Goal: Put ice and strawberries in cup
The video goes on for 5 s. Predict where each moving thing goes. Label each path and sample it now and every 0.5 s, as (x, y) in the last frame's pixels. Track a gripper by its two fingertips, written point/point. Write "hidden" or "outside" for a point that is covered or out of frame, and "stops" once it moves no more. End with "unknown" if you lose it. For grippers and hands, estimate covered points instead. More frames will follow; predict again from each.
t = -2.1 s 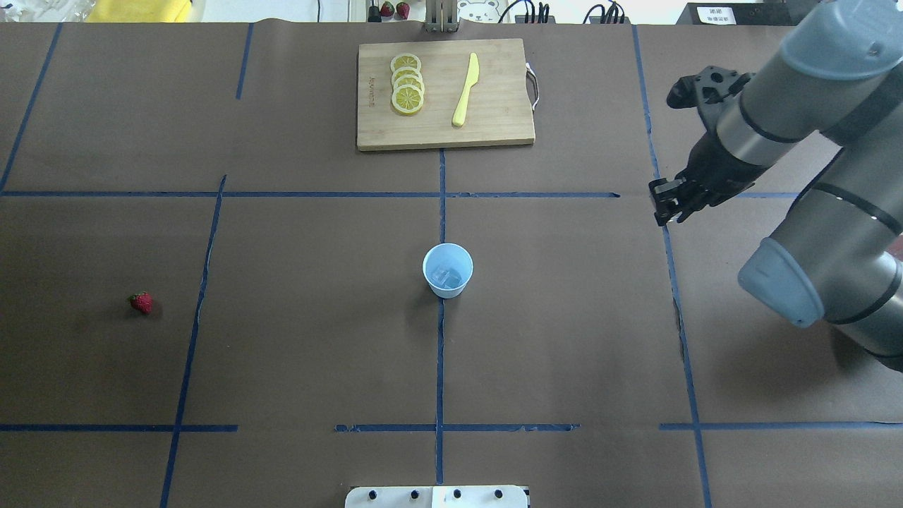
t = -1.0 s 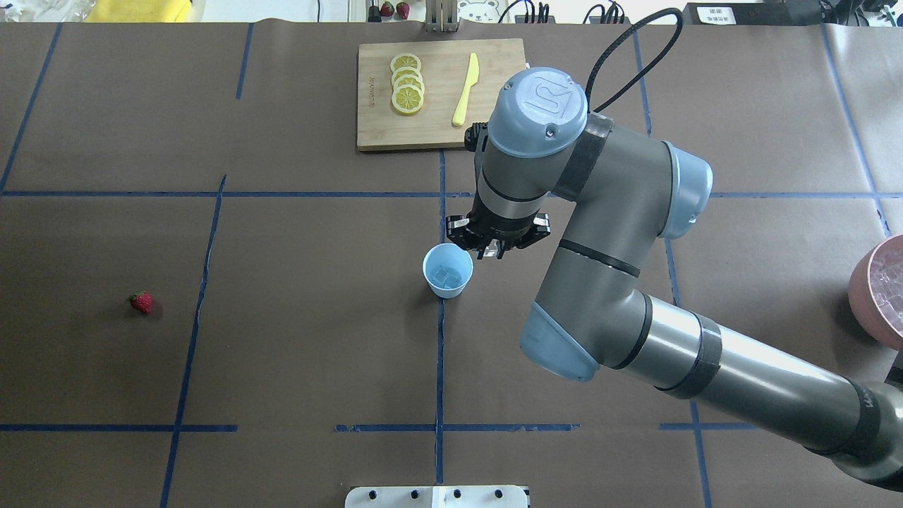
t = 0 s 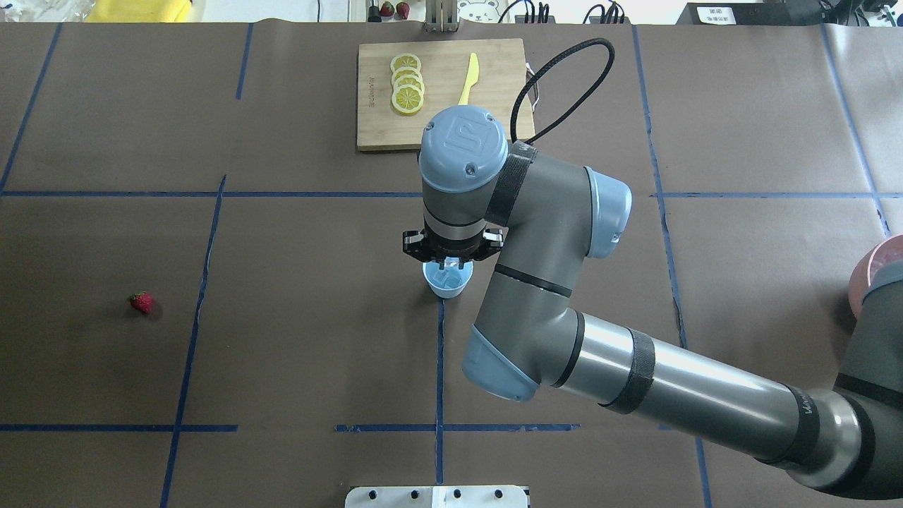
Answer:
left gripper: outside outside outside (13, 190)/(0, 193) (72, 227)/(19, 229) (109, 260)/(48, 261) (151, 293)/(93, 294) (165, 300)/(113, 301) (163, 302)/(121, 303) (160, 303)/(126, 303) (156, 298)/(128, 298)
right gripper: (442, 265)/(461, 265) (431, 265)/(465, 265) (431, 254)/(489, 255) (463, 226)/(527, 228) (551, 205)/(616, 202) (599, 210)/(664, 203) (620, 212)/(685, 203) stops

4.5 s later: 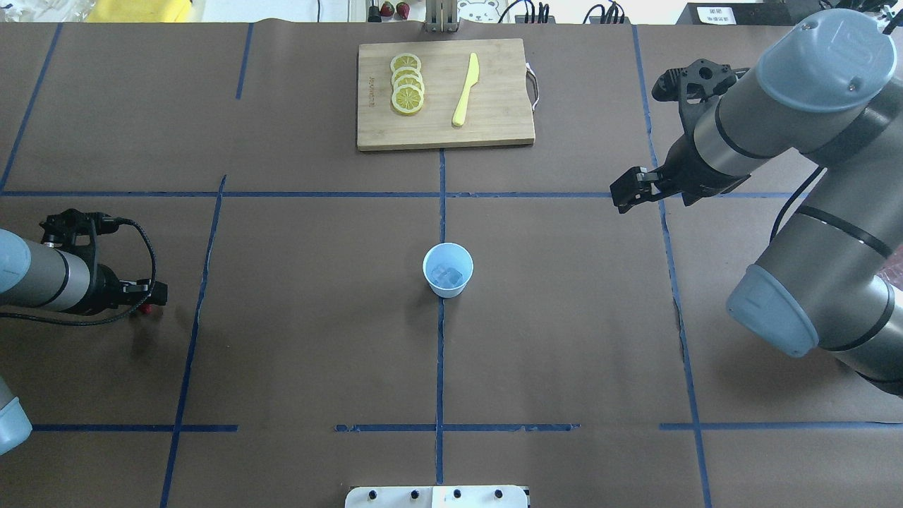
red strawberry: (141, 302) (140, 297) (139, 292) (138, 287) (233, 250) (373, 251) (421, 257) (440, 265) (454, 272) stops
left gripper: (159, 303)/(127, 303) (155, 297)/(128, 298) (151, 291)/(129, 292) (147, 285)/(130, 287) (243, 249)/(224, 250) (383, 251)/(362, 252) (432, 255)/(409, 257) (452, 260)/(426, 263) (456, 255)/(420, 259) (417, 226)/(353, 234) (298, 193)/(230, 191)
right gripper: (622, 212)/(687, 203) (624, 211)/(688, 203) (625, 210)/(690, 202) (626, 209)/(691, 202) (685, 197)/(751, 187) (783, 189)/(850, 176) (810, 190)/(878, 175) (816, 193)/(883, 178) (830, 194)/(891, 178) (864, 192)/(902, 175) outside

